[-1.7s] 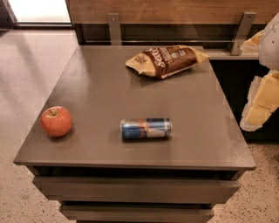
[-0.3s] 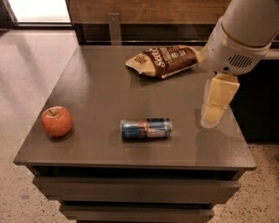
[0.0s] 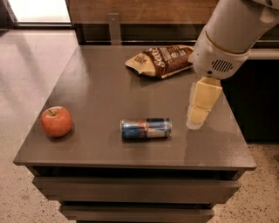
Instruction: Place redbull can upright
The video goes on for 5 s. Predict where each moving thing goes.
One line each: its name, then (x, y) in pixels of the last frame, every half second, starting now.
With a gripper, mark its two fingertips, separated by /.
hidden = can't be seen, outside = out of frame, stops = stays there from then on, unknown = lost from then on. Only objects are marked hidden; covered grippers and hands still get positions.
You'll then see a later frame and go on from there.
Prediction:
robot gripper with yellow fingers: (194, 127)/(190, 59) (186, 127)/(183, 60) (171, 131)/(169, 66) (155, 137)/(155, 75) (146, 145)/(146, 84) (140, 150)/(142, 91) (138, 153)/(139, 95) (138, 154)/(138, 96) (137, 153)/(138, 100) (137, 146)/(138, 110) (137, 140)/(137, 118)

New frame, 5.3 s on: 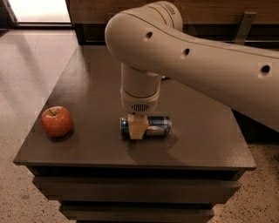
blue and silver Red Bull can: (146, 126) (144, 116) (142, 106) (139, 100) (133, 99) (127, 101) (123, 106) (121, 110) (120, 111) stops
robot gripper with yellow fingers: (136, 138)/(137, 119) (134, 127)/(135, 107) (132, 116)/(133, 94) (129, 108)/(130, 85) (124, 107)/(125, 84) (119, 108)/(121, 84) (116, 113)/(119, 89) (114, 116)/(118, 92) (114, 116)/(119, 93) stops

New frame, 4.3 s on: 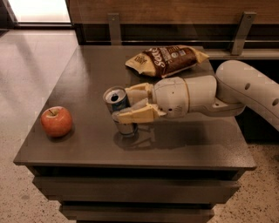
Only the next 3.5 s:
robot gripper with yellow fingers: (115, 117)/(119, 94) (115, 117)/(119, 94) (115, 118)/(120, 95) (116, 120)/(120, 94) (118, 126)/(120, 90) (125, 135)/(123, 85) (133, 140)/(126, 82) (135, 139)/(128, 81)

